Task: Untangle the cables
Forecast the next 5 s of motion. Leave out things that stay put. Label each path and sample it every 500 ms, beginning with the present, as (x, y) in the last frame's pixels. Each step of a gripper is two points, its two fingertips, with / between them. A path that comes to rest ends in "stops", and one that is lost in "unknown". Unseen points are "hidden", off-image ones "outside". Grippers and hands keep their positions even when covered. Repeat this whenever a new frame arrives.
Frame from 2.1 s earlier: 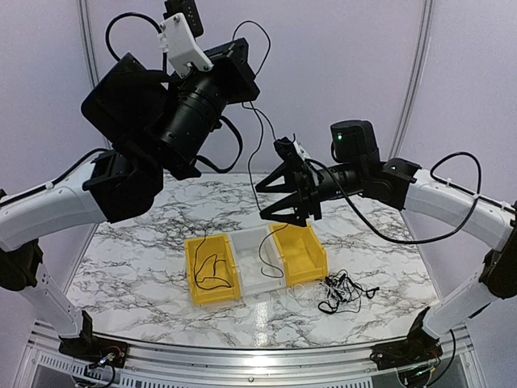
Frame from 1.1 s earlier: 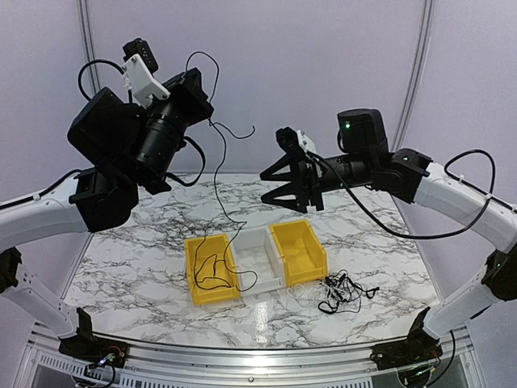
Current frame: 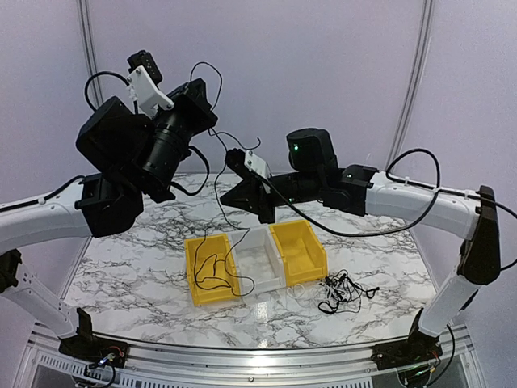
thin black cable: (222, 177) (230, 165) (241, 139) (248, 161) (247, 202) (245, 216) (250, 233) (258, 242) (255, 248) (258, 250) (261, 256)
robot's left gripper: (202, 82)/(202, 82) (205, 76)/(205, 76) (224, 45)/(224, 45) (237, 100)/(237, 100) (232, 161)/(232, 161) (237, 149)/(237, 149) (238, 189)/(238, 189) (248, 202)/(248, 203) (230, 218)/(230, 218) (255, 224)/(255, 224) (277, 224)/(277, 224)
robot's right gripper: (223, 200)/(223, 200) (249, 174)/(250, 173) (300, 173)/(307, 159) (329, 211)/(337, 199) (331, 212)/(339, 200) (331, 213)/(339, 200) (330, 214)/(338, 201) (330, 214)/(338, 202) (329, 217)/(337, 204) (329, 218)/(337, 205) (327, 222)/(335, 210)

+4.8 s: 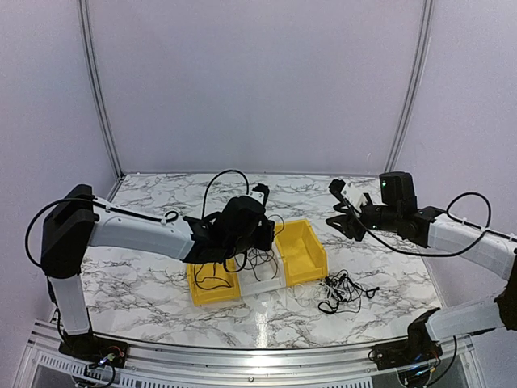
thin black cable: (341, 288) (341, 288) (341, 288) (341, 288) (341, 288) (341, 288) (341, 287) (340, 286) (341, 281) (341, 260) (353, 240)
flat black cable: (345, 294) (345, 294) (345, 294) (345, 294) (345, 294) (345, 294) (345, 294) (345, 294) (345, 292) (342, 282) (342, 280)
robot's left gripper: (268, 225)/(268, 225) (262, 243)/(262, 243) (248, 236)/(248, 236) (240, 235)/(256, 238) (241, 229)/(259, 233) (262, 250)/(271, 252) (250, 240)/(267, 245) (256, 231)/(276, 238) (258, 234)/(278, 242) (280, 235)/(298, 244) (336, 233)/(353, 242)
robot's right gripper: (328, 221)/(335, 208) (327, 223)/(334, 210) (326, 226)/(333, 213) (324, 230)/(331, 217) (323, 235)/(328, 221) (324, 238)/(328, 226) (342, 268)/(343, 259) (342, 274)/(343, 264) (345, 260)/(345, 260) (356, 231)/(356, 231) (362, 215)/(362, 215)

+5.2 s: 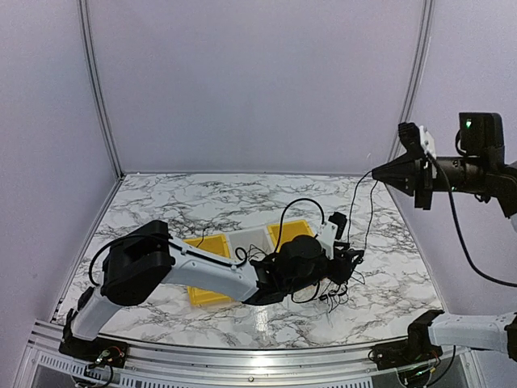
thin black cable: (359, 230) (373, 164) (357, 151) (329, 152) (272, 174) (221, 211) (211, 244) (209, 261) (209, 267) stops
flat black cable: (343, 280) (353, 296) stops
short thin black cable: (338, 290) (348, 303) stops
robot's left gripper: (348, 247)/(362, 254) (356, 267)/(363, 272) (343, 265)/(357, 273) (287, 260)/(303, 267) (190, 213)/(211, 216) (112, 160)/(138, 157) (110, 175)/(135, 173) (111, 175)/(135, 173) (112, 175)/(135, 174) (112, 175)/(136, 174) (117, 177)/(140, 177)
robot's right gripper: (373, 174)/(373, 174) (396, 88)/(396, 88) (380, 84)/(380, 84) (348, 95)/(348, 95) (278, 130)/(278, 129) (227, 161)/(227, 161) (214, 205)/(214, 205) (205, 237)/(205, 237) (208, 255)/(208, 255) (213, 268)/(213, 267) (229, 245)/(229, 232)

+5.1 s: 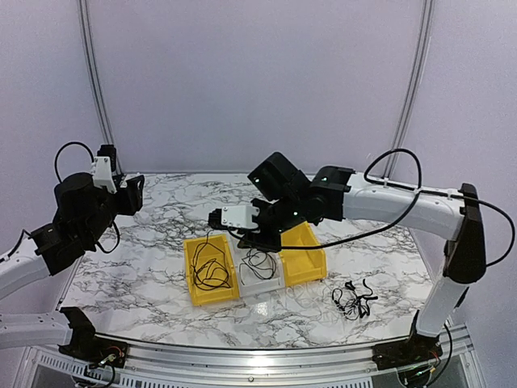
flat black cable: (355, 299) (355, 299) (355, 299) (355, 299) (355, 299) (358, 290) (365, 271) (371, 250) (377, 230) (390, 185) (411, 156)
short thin black cable: (350, 306) (350, 306) (350, 306) (350, 306) (350, 306) (353, 298) (356, 288) (355, 288) (355, 289) (362, 287) (359, 289)
thin white cable: (318, 302) (318, 302) (318, 302) (318, 302) (318, 302) (321, 300) (326, 297) (329, 296) (333, 296) (339, 295) (340, 294)
robot's left gripper: (121, 178)/(143, 178) (193, 191)/(210, 200) (295, 264)/(311, 280) (307, 265)/(324, 278) (307, 265)/(324, 278) (307, 266)/(324, 279) (335, 240)/(355, 259) (362, 238)/(373, 249) (365, 265)/(367, 267) (358, 282)/(361, 284) (361, 285)/(361, 286)
robot's right gripper: (242, 245)/(242, 232) (346, 235)/(349, 226) (365, 267)/(370, 255) (362, 276)/(367, 264) (362, 284)/(364, 274) (361, 277)/(361, 277) (368, 216)/(368, 216) (375, 188)/(375, 188) (391, 108)/(391, 108) (422, 38)/(422, 38) outside

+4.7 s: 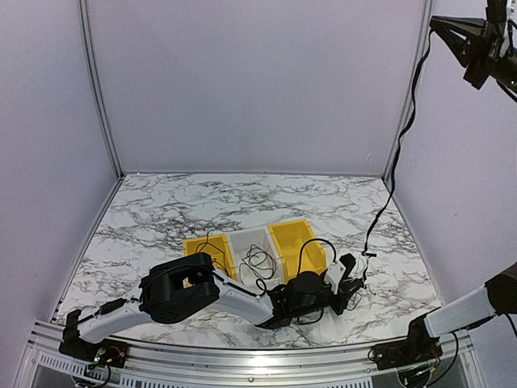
flat black cable: (393, 167) (427, 146) (395, 178) (366, 220) (358, 231) (353, 238) (331, 249) (320, 245) (316, 228) (316, 201) (276, 156)
short thin black cable: (359, 289) (359, 288) (353, 297) (352, 287) (349, 286) (348, 285) (347, 285) (345, 285) (344, 283) (343, 279) (352, 278)
thin white cable: (339, 294) (340, 294) (332, 302) (323, 299) (320, 298) (319, 297) (317, 297) (316, 297) stops
robot's left gripper: (359, 283)/(360, 285) (362, 288)/(362, 288) (344, 298)/(352, 310) (334, 268)/(349, 288) (345, 170)/(373, 187) (374, 185)/(387, 194) (343, 214)/(343, 214) (307, 210)/(308, 210) (308, 196)/(308, 196) (317, 124)/(317, 124) (229, 20)/(229, 20)
robot's right gripper: (431, 21)/(431, 21) outside (415, 51)/(415, 50) (392, 135)/(392, 135) (384, 150)/(384, 150) (375, 163)/(375, 163) (361, 217)/(364, 194) (350, 276)/(353, 253) (338, 275)/(341, 257) (341, 269)/(341, 269) (352, 272)/(352, 272)

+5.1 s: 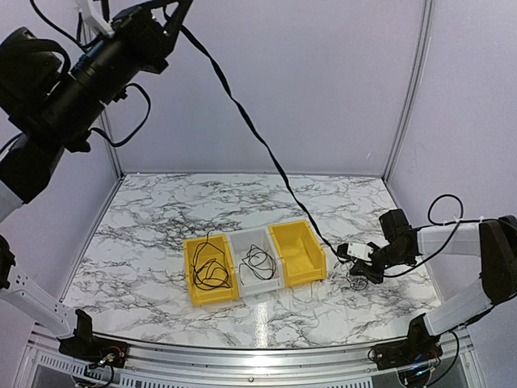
flat black cable: (262, 141) (226, 104) (112, 161) (146, 184) (133, 216) (114, 241) (115, 247) (124, 247) (130, 243) (137, 213) (142, 207)
robot's left gripper: outside outside outside (110, 36)/(110, 36) (89, 133)/(89, 132) (58, 139)/(58, 138) (61, 156)/(61, 156) (56, 151)/(57, 151) (35, 127)/(35, 127) (39, 106)/(39, 106) (38, 90)/(39, 90)
robot's right gripper: (353, 272)/(353, 272) (355, 270)/(355, 267) (358, 263)/(362, 253) (357, 242)/(362, 222) (299, 273)/(297, 261) (215, 302)/(211, 292) (204, 319)/(199, 310) (203, 316)/(203, 316) (270, 316)/(270, 316) (284, 293)/(284, 293) (279, 279)/(279, 279)

